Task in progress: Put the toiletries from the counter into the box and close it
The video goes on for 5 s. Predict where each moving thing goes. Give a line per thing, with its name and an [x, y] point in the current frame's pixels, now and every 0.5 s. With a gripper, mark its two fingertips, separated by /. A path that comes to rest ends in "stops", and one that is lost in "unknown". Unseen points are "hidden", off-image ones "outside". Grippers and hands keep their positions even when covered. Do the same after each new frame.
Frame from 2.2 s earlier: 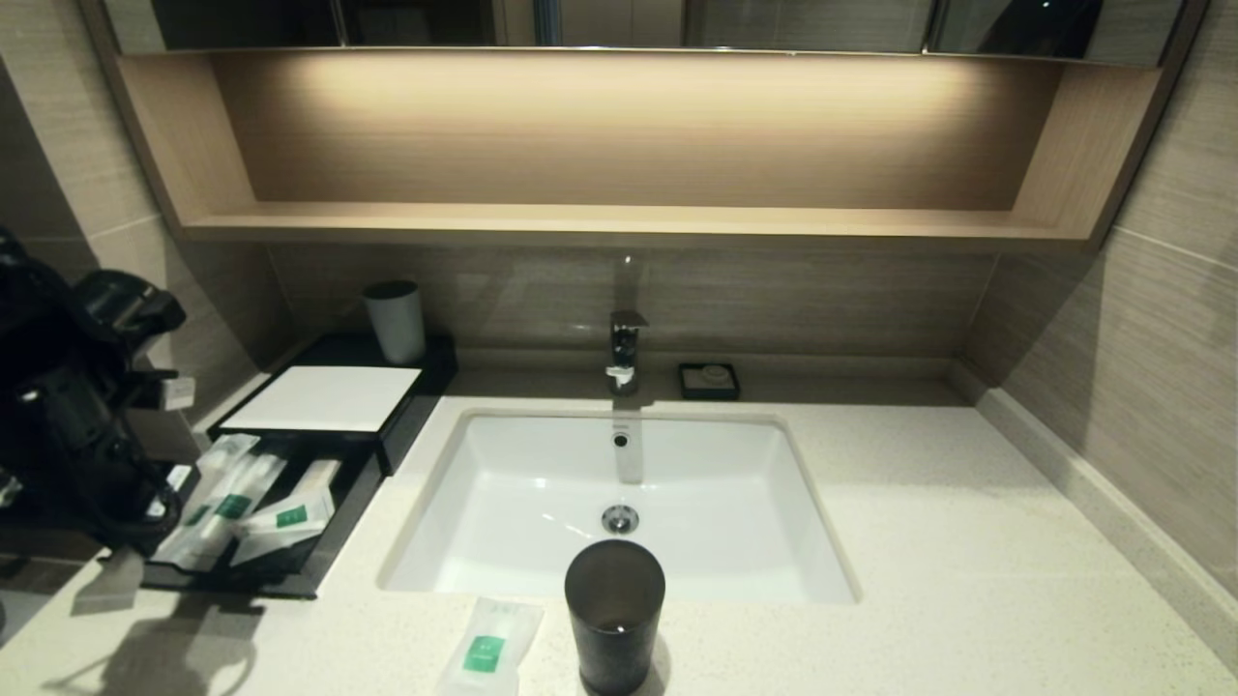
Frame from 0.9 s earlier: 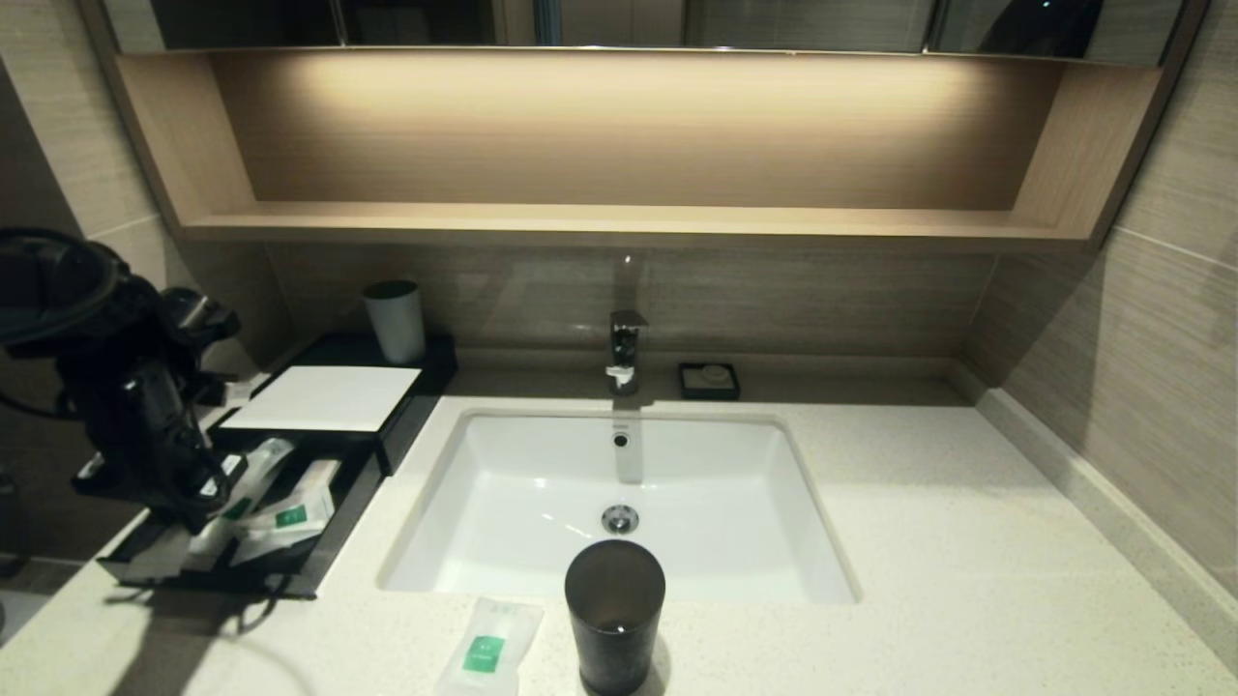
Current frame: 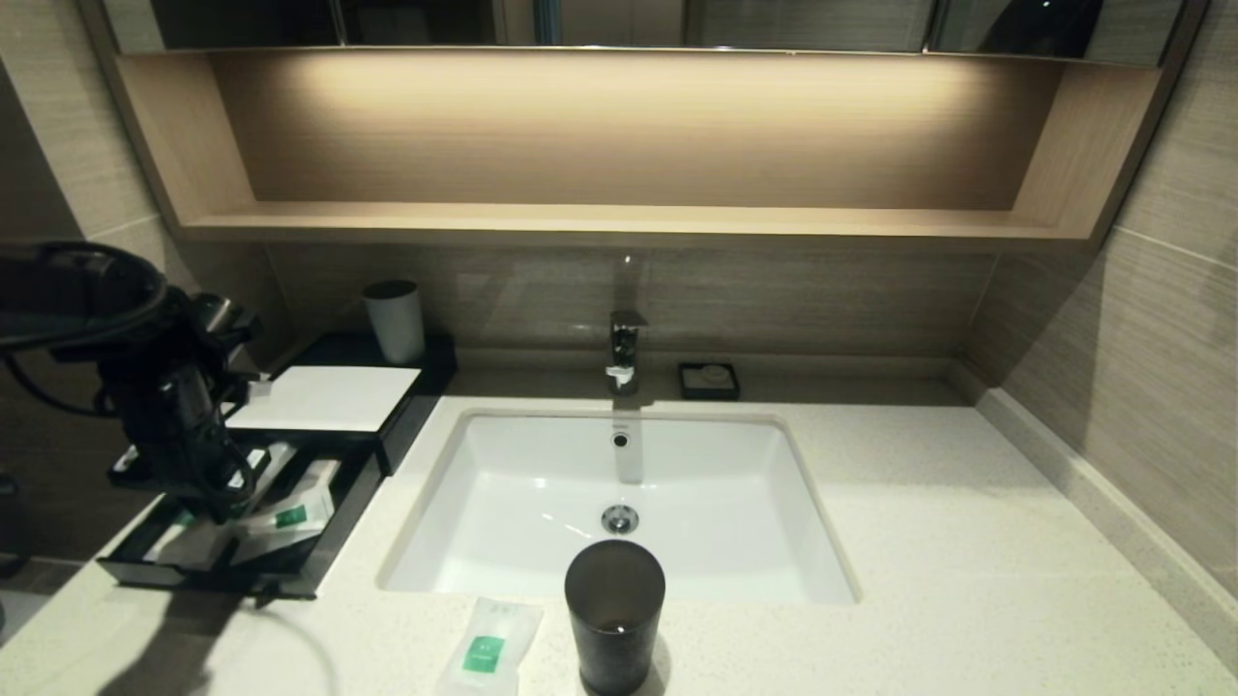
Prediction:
robot's left gripper: [211, 519]/[217, 520] [227, 505]/[232, 506] [235, 504]/[240, 505] [225, 498]/[259, 503] [194, 493]/[272, 503] [163, 457]/[249, 467] [308, 453]/[310, 453] [385, 522]/[388, 523] [413, 567]/[416, 567] [432, 613]/[435, 613] [454, 614]/[474, 616]

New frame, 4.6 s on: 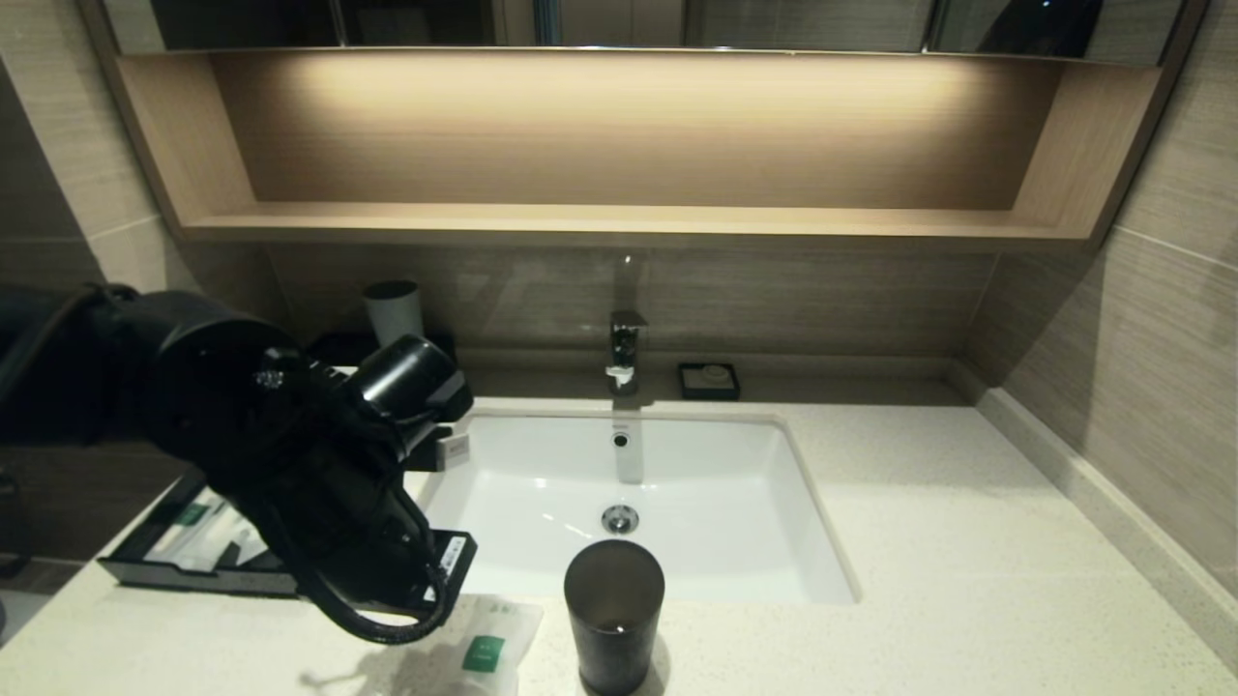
robot's left gripper: [434, 616]/[437, 616] [454, 613]/[490, 616] [457, 619]/[546, 611] [440, 618]/[549, 615] [431, 617]/[546, 630] [428, 630]/[551, 623] [420, 640]/[544, 625] [440, 644]/[561, 607] [447, 644]/[562, 589] [438, 643]/[553, 589] [442, 654]/[554, 601]

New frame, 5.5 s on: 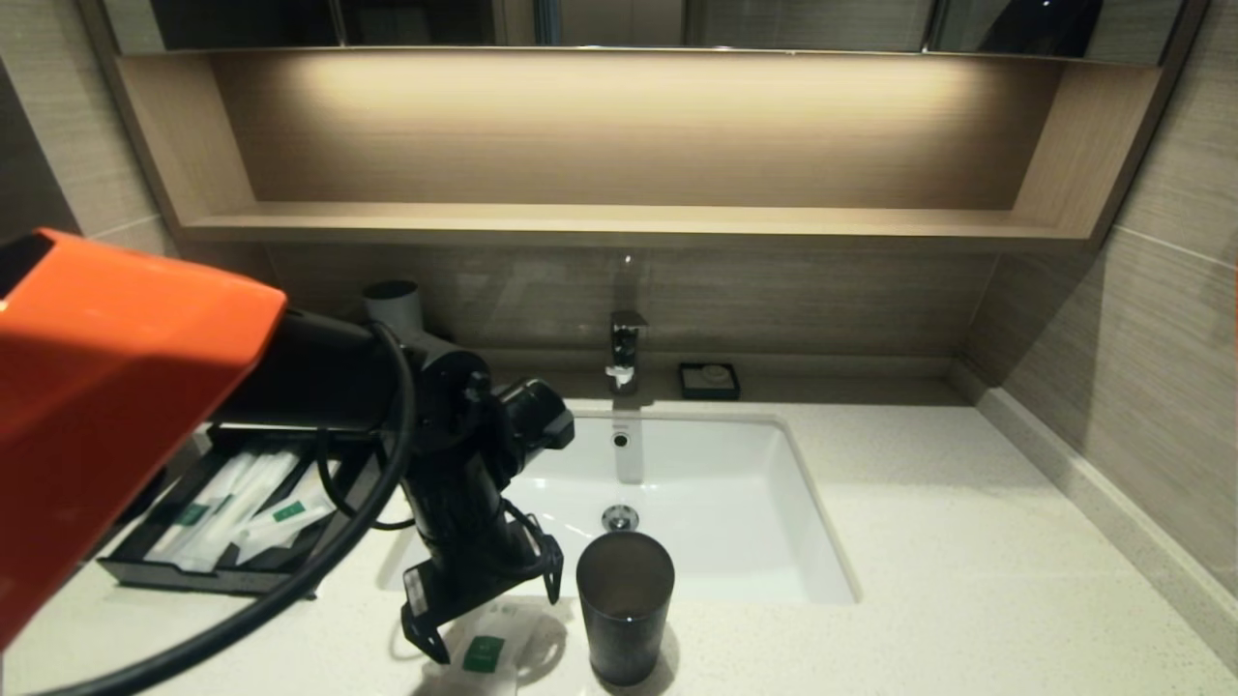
small white packet with green label: [486, 653] [486, 653] [486, 653] [493, 650] [497, 647] [498, 632] [487, 609] [468, 601] [451, 617] [413, 608] [339, 560]
robot's left gripper: [441, 652]/[551, 599] [439, 655]/[548, 602] [439, 656]/[548, 605] [453, 650]/[537, 609] [494, 630]/[497, 628] [493, 630]/[495, 628] [488, 584]/[491, 582] [466, 577]/[469, 576] [451, 598]/[454, 597] [427, 594]/[430, 593] [342, 540]/[345, 540]

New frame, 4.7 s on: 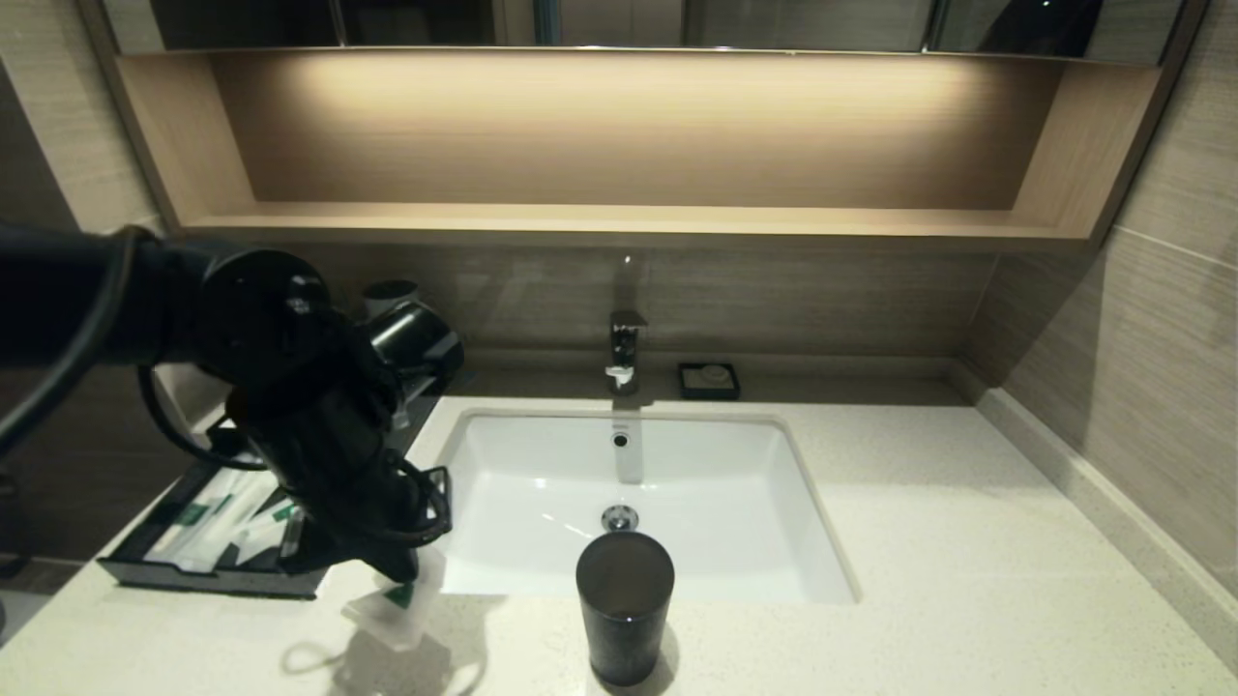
small white packet with green label: [397, 597] [309, 541] [286, 506] [283, 503] [285, 503] stops
robot's left gripper: [404, 574]/[407, 573] [317, 524]/[320, 524] [286, 496]/[289, 495] [278, 492]/[281, 491] [289, 483]/[291, 482] [298, 484]/[301, 484] [300, 489]/[302, 489] [302, 497]/[305, 497] [305, 497]/[308, 496] [286, 502]/[328, 493] [257, 490]/[334, 473]

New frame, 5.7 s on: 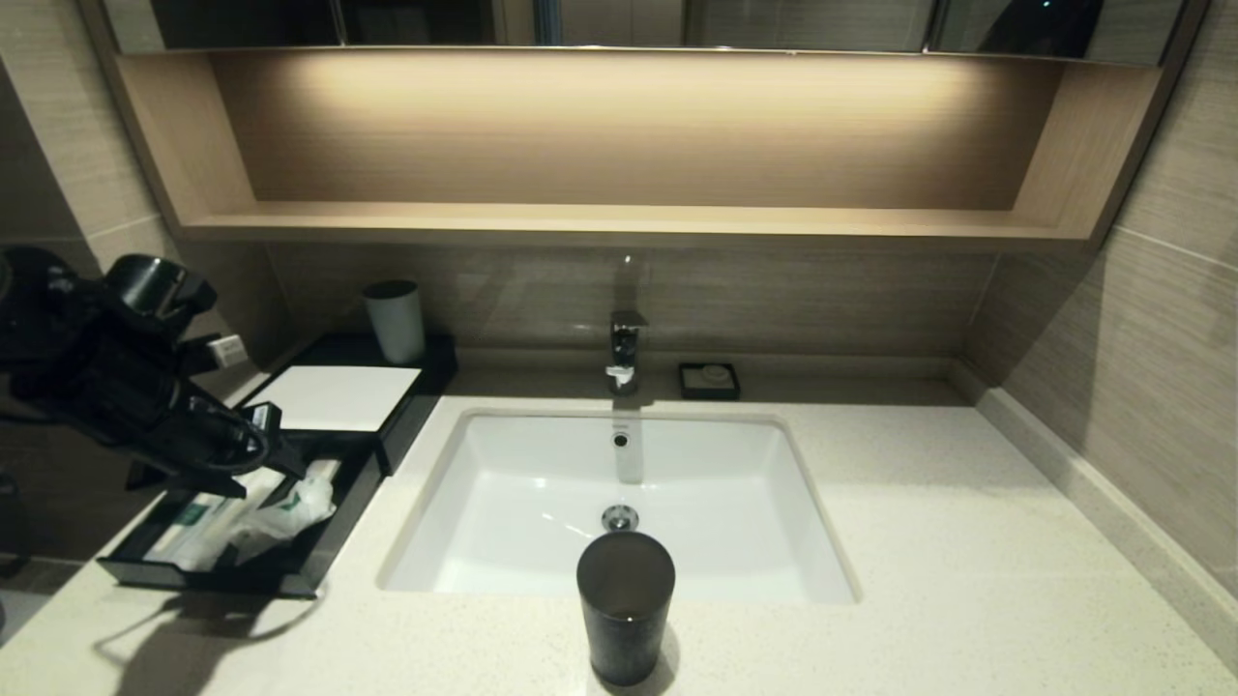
robot's left gripper: [242, 492]/[300, 478] [249, 541]/[251, 540] [257, 595]/[260, 594] [272, 652]/[275, 652] [255, 650]/[258, 649] [254, 645]/[257, 644] [266, 628]/[269, 627] [278, 608]/[281, 607] [275, 600]/[278, 599] [241, 603]/[244, 602] [248, 597]/[251, 596]

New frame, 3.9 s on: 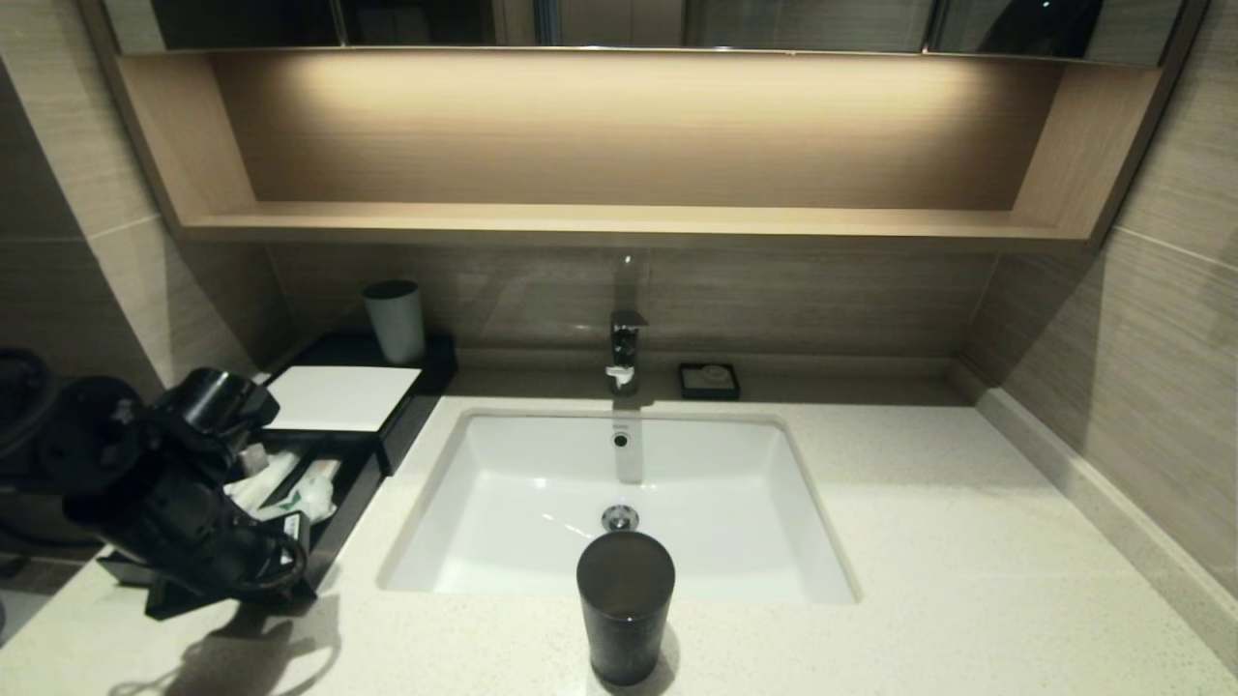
long white toiletry packet: [238, 510] [240, 508] [242, 505] [244, 502] [255, 488] [266, 475] [276, 464] [286, 454] hidden hidden hidden
small white packet with green label: [292, 507] [295, 504] [297, 501] [300, 498] [309, 485] [318, 473] [324, 463] [331, 454] [338, 445] hidden hidden
black box drawer: [248, 514] [250, 511] [253, 508] [256, 504] [267, 490] [277, 477] [288, 465] [298, 454] [306, 444] [312, 439] [315, 435]
long white packet with green label: [226, 507] [228, 504] [230, 501] [233, 498] [244, 484] [255, 472] hidden hidden hidden hidden hidden
robot's left gripper: [278, 600]/[281, 599] [246, 602]/[249, 601] [245, 602]/[248, 601] [256, 581]/[259, 580] [266, 561]/[268, 560] [279, 542]/[281, 541] [291, 529]/[293, 528] [300, 508]/[302, 507] [309, 496]/[311, 495] [315, 487]/[318, 486] [317, 482]/[320, 481]

